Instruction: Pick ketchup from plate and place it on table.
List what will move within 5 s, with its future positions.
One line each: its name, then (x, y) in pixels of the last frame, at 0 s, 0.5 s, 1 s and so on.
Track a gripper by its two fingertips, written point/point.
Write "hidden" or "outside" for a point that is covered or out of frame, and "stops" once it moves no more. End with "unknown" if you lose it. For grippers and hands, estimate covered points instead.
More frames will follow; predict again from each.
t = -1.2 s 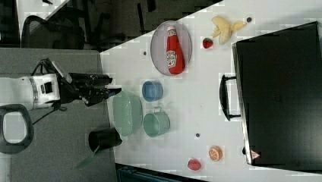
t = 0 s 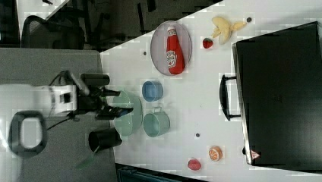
red ketchup bottle: (175, 53) (175, 53) (175, 53) (175, 53) (175, 53) (175, 52) (170, 52) (153, 57) (136, 63) (137, 73) (168, 94)
robot gripper: (133, 110)/(120, 94) (152, 93)/(138, 82) (162, 81)/(148, 73) (171, 70)/(158, 64) (181, 59)/(169, 55) (182, 56)/(170, 53) (179, 54)/(166, 53) (162, 61)/(149, 60) (145, 67)/(132, 66) (146, 79)/(133, 77) (176, 99)/(164, 97)

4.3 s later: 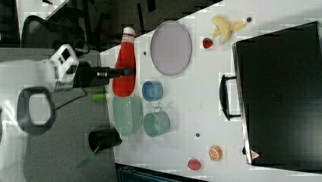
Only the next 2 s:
red ketchup bottle: (125, 66) (156, 87) (188, 108) (195, 107) (194, 100)
robot gripper: (135, 71)/(121, 70) (165, 92)/(152, 90) (195, 113)/(184, 110) (188, 105)/(175, 101) (170, 88)/(153, 83)

